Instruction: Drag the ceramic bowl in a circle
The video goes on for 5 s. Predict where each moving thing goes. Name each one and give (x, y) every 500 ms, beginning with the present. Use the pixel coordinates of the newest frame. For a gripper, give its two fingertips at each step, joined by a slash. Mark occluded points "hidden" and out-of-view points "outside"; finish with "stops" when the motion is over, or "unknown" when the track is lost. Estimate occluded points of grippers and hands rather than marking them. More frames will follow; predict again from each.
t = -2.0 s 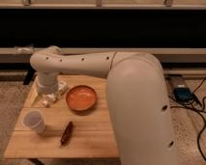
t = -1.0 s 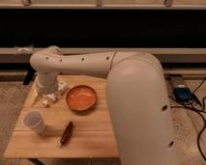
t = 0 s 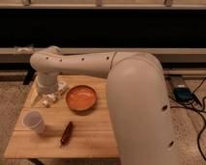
robot's right gripper: (33, 106)/(58, 100) (33, 106)/(58, 100) (33, 106)/(58, 100) (33, 106)/(58, 100) (33, 106)/(58, 100) (41, 103)/(65, 98) (64, 98)/(86, 95) (75, 100)/(95, 98) (82, 102)/(101, 102) (83, 105)/(102, 105) (85, 106)/(97, 106)

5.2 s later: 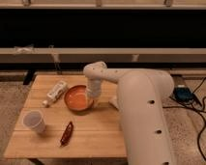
orange ceramic bowl: (79, 98) (76, 109) (84, 111) (92, 110) (92, 103) (83, 98) (71, 100) (71, 106) (81, 111) (88, 107) (91, 101)
dark red chili pepper: (67, 134) (65, 140) (65, 141) stops
robot's right gripper: (87, 106)/(95, 106) (91, 108)/(92, 108) (97, 109)/(98, 109) (107, 108)/(108, 109) (108, 102)/(110, 102) (97, 96)/(98, 96) (83, 99)/(85, 99) (84, 104)/(86, 103) (95, 108)/(96, 108) (106, 105)/(107, 105) (105, 99)/(106, 99)

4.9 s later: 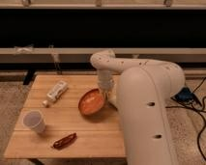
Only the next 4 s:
orange ceramic bowl: (92, 102) (84, 96) (74, 95) (73, 101) (74, 109) (77, 111) (80, 110) (83, 109) (87, 110)
robot's right gripper: (106, 100)/(107, 100) (97, 94)/(98, 94) (87, 94)/(88, 94) (83, 98)/(84, 97) (86, 104)/(88, 104) (90, 107)/(93, 106) (88, 107)/(102, 105) (89, 106)/(106, 104) (87, 106)/(104, 103)

